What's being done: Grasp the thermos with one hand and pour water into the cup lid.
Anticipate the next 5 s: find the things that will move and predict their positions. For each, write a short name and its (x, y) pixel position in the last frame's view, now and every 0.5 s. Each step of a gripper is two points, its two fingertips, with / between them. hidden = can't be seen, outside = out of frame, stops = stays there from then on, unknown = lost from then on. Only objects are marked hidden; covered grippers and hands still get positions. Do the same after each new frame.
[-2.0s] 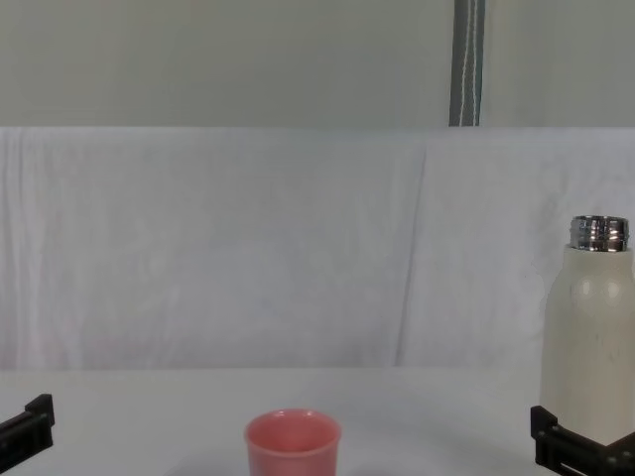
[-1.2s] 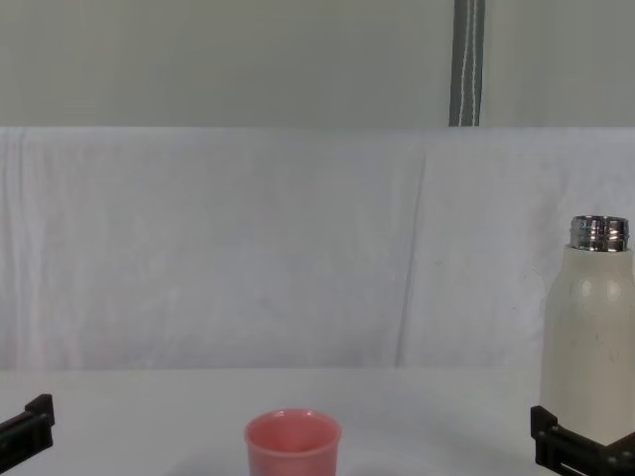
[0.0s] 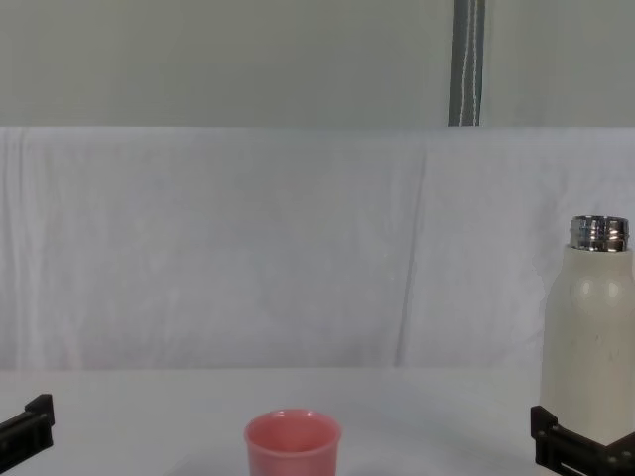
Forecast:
robot's right gripper: (533, 407)/outside (533, 407)/outside (573, 410)/outside (576, 398)/outside (566, 390)/outside (564, 379)/outside (552, 368)/outside (540, 364)/(625, 364) (534, 358)/(618, 358) stops

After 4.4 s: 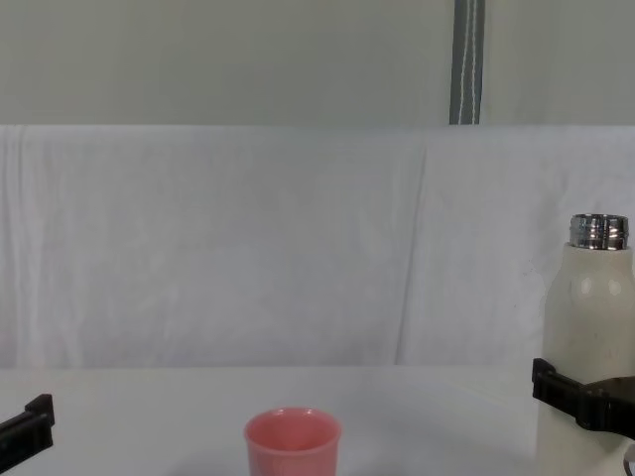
cream thermos bottle: (590, 367) (591, 365) (592, 363) (592, 361) (586, 319) (569, 293) (547, 286) (526, 281) (500, 288) (459, 322) (436, 342)
robot's right gripper: (535, 359)/(619, 359) (537, 359)/(618, 359) (537, 359)/(617, 359) (543, 353)/(622, 350) (538, 317)/(615, 312) (520, 284)/(596, 275) (502, 289)/(575, 250) (485, 293)/(546, 229) (463, 316)/(519, 247) (429, 356)/(469, 274) (412, 378)/(447, 293)

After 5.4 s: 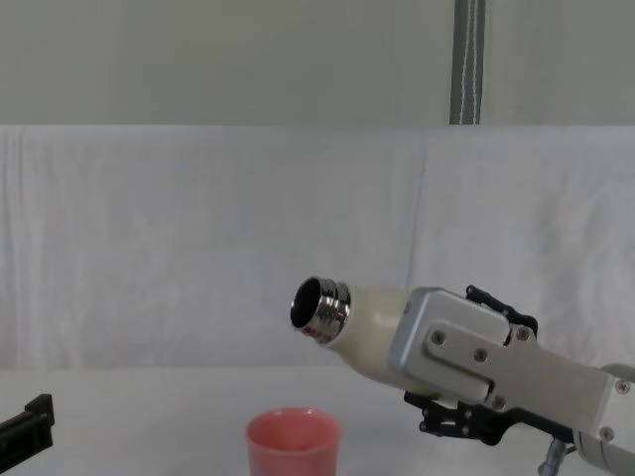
cream thermos bottle: (428, 349) (435, 357) (446, 360) (447, 367) (447, 374) (443, 378) (439, 379) (439, 377) (441, 375) (443, 373) (444, 368)
robot's right gripper: (405, 389)/(439, 305) (413, 395)/(446, 312) (426, 398)/(454, 314) (430, 405)/(455, 320) (431, 412)/(454, 327) (427, 416)/(449, 331) (424, 418)/(445, 332) (425, 414)/(442, 328) (429, 411)/(444, 325) (430, 408)/(443, 322) (432, 402)/(444, 316)

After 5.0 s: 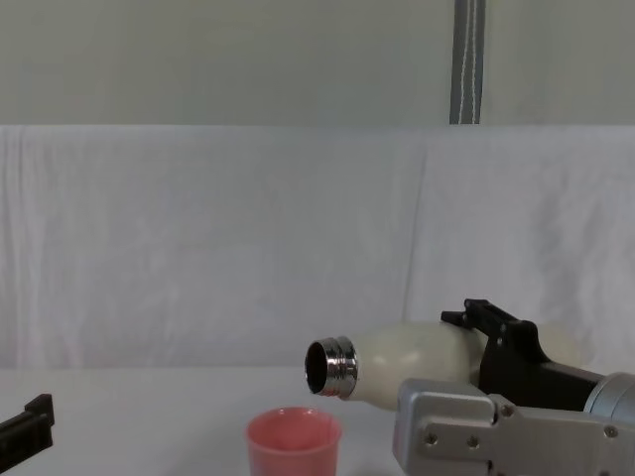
cream thermos bottle: (444, 368) (444, 362) (444, 357) (439, 353) (436, 349) (436, 345) (435, 341) (434, 331) (438, 297) (454, 270) (480, 255)
robot's right gripper: (432, 402)/(444, 316) (434, 395)/(444, 309) (434, 390)/(443, 304) (429, 387)/(437, 301) (425, 384)/(433, 298) (427, 385)/(435, 299) (428, 381)/(435, 295) (419, 370)/(433, 283) (420, 334)/(448, 250) (423, 304)/(468, 227) (439, 278)/(501, 218)

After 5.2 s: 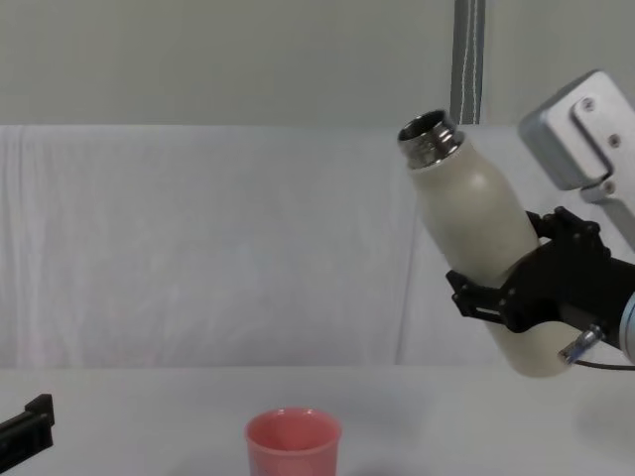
cream thermos bottle: (491, 250) (520, 272) (549, 294) (578, 316) (571, 334) (565, 349) (565, 356) (564, 362) stops
robot's right gripper: (450, 270)/(517, 218) (479, 266)/(554, 228) (516, 270)/(596, 250) (528, 311)/(607, 302) (519, 331)/(598, 328) (514, 343)/(592, 341) (511, 351)/(589, 349) (513, 354)/(591, 353) (514, 355)/(592, 354) (512, 354)/(594, 353) (522, 354)/(605, 354)

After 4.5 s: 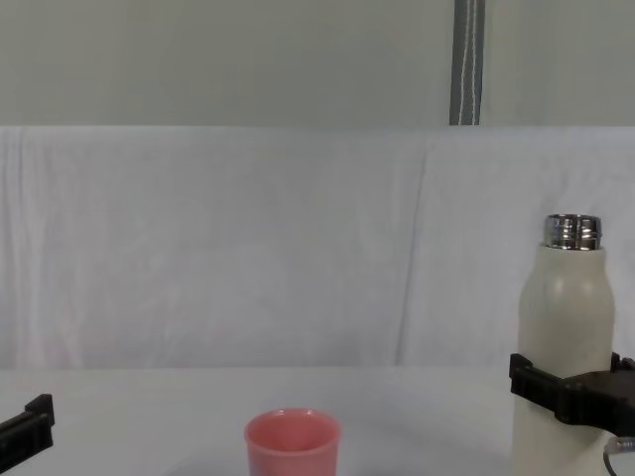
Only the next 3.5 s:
robot's right gripper: (512, 354)/(594, 353) (522, 354)/(605, 354) (533, 355)/(619, 355) (539, 378)/(630, 375) (493, 429)/(585, 422) (463, 432)/(553, 423) stops

